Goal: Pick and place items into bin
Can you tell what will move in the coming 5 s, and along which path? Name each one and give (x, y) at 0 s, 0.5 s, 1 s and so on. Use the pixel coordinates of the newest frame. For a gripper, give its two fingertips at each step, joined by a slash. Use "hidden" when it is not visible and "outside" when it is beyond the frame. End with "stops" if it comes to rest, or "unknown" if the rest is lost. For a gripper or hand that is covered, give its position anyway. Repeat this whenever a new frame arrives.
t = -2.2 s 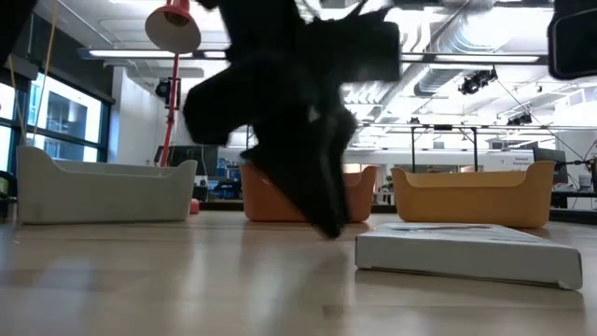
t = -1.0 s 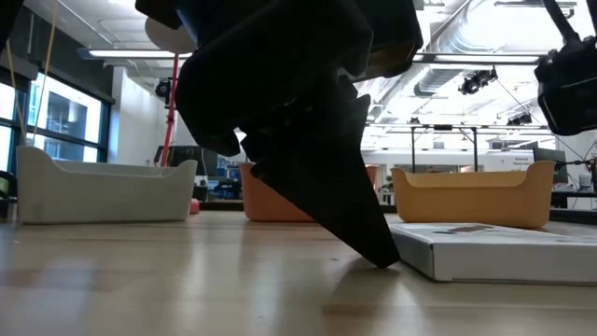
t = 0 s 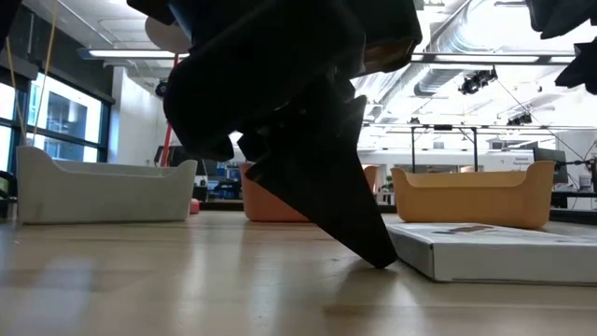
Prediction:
flat white cardboard box: (508, 250) (521, 250) (521, 250) (521, 250) (521, 250) (521, 250) (525, 249) (530, 248) (534, 247) (541, 247) (540, 232)
robot's left gripper: (383, 208)/(390, 215) (402, 188)/(418, 193) (391, 195)/(408, 199) (396, 191)/(414, 194) (413, 180)/(431, 183) (415, 179)/(432, 182) (416, 184)/(432, 186) (418, 200)/(435, 203) (414, 205)/(431, 209) (407, 213)/(423, 219) (434, 184)/(455, 184)
robot's right gripper: (551, 41)/(561, 84) (509, 59)/(521, 91) (530, 23)/(531, 71) outside outside (548, 154)/(579, 228) (529, 167)/(563, 235) (538, 170)/(574, 239) (568, 214)/outside (538, 215)/(584, 271) (538, 217)/(583, 271)

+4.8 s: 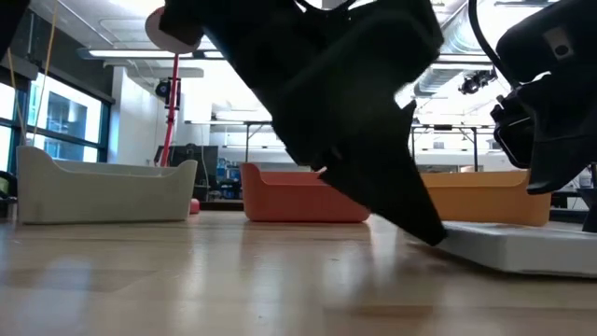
flat white cardboard box: (544, 245) (535, 213) (532, 224) (534, 251) (534, 251) (534, 254) (535, 256) (534, 257) (526, 256) stops
robot's left gripper: (424, 193)/(442, 196) (441, 149)/(463, 142) (422, 167)/(440, 164) (436, 133)/(457, 121) (441, 165)/(466, 157) (439, 192)/(464, 189) (423, 224)/(446, 228) (431, 182)/(452, 184) (436, 166)/(459, 164) (414, 181)/(432, 182) (419, 176)/(439, 176)
robot's right gripper: (537, 216)/(582, 271) (535, 215)/(578, 269) (527, 204)/(567, 260) (526, 204)/(565, 260) (529, 204)/(568, 260) (530, 204)/(569, 260) (537, 197)/(578, 257) stops

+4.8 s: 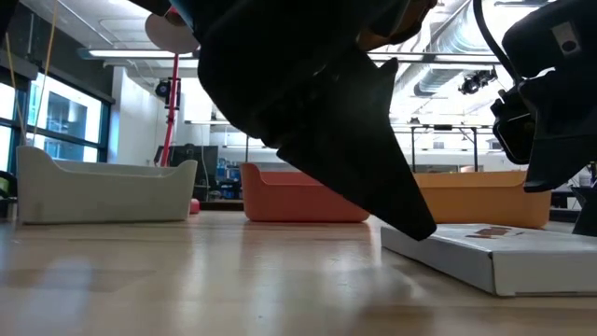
flat white cardboard box: (522, 256) (522, 256) (536, 257) (529, 237) (520, 218) (519, 207) (520, 198) (514, 167) (506, 106) (503, 76) (500, 103)
robot's left gripper: (411, 182)/(429, 184) (423, 174)/(445, 171) (431, 204)/(457, 206) (417, 217)/(439, 223) (406, 222)/(425, 232) (430, 210)/(455, 216) (442, 192)/(466, 195) (370, 195)/(376, 205) (366, 194)/(372, 203) (367, 193)/(374, 202) (378, 188)/(390, 194)
robot's right gripper: (540, 196)/(581, 257) (539, 196)/(579, 256) (538, 192)/(578, 254) (577, 198)/outside (505, 184)/(539, 254) (512, 200)/(524, 228) (527, 201)/(535, 223) (520, 143)/(525, 163) (506, 80)/(508, 92) (503, 67)/(506, 76) (507, 106)/(511, 111)

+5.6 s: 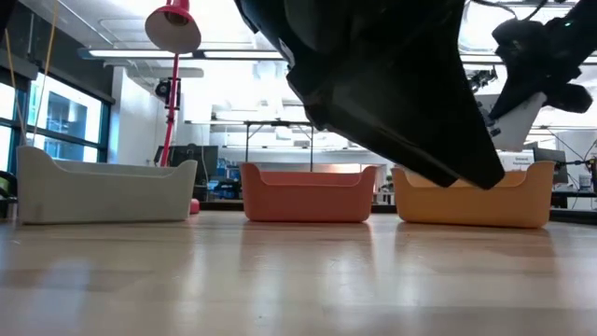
flat white cardboard box: (494, 122) (479, 150) (470, 172) (470, 182) (473, 186) hidden hidden hidden hidden hidden hidden
robot's left gripper: (457, 138)/(491, 129) (502, 65)/(553, 26) outside (460, 2)/outside (459, 4)/outside outside outside outside outside outside outside
robot's right gripper: (495, 119)/(499, 122) (480, 146)/(482, 148) (472, 170)/(474, 172) (475, 177)/(480, 180) (470, 162)/(478, 168) (462, 146)/(470, 154) (420, 16)/(425, 32) outside outside outside outside/(489, 1)

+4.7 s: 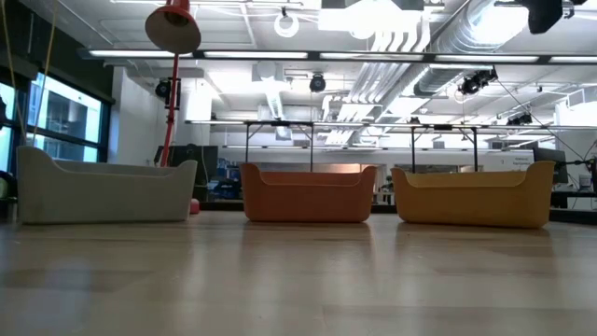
robot's left gripper: outside outside outside outside outside outside outside (156, 19)/(153, 13) (150, 10)/(139, 8) (149, 10)/(136, 8) (145, 23)/(128, 23)
robot's right gripper: outside outside/(486, 4) outside/(486, 5) outside/(485, 10) outside/(490, 12) outside/(475, 17) outside/(472, 24) (492, 6)/(471, 36) (492, 35)/(471, 64) (491, 25)/(471, 54) (487, 69)/(471, 93)

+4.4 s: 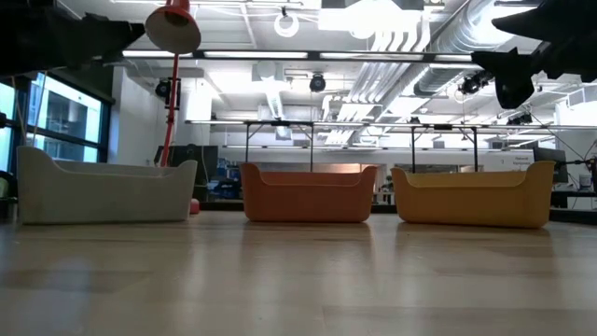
robot's left gripper: (150, 12)/(137, 10) (145, 19)/(128, 17) (141, 27)/(123, 32) (142, 35)/(124, 39) stops
robot's right gripper: (492, 25)/(471, 55) (490, 56)/(472, 82) (484, 79)/(470, 98) (483, 81)/(469, 98) (487, 79)/(471, 99) (503, 60)/(476, 84) stops

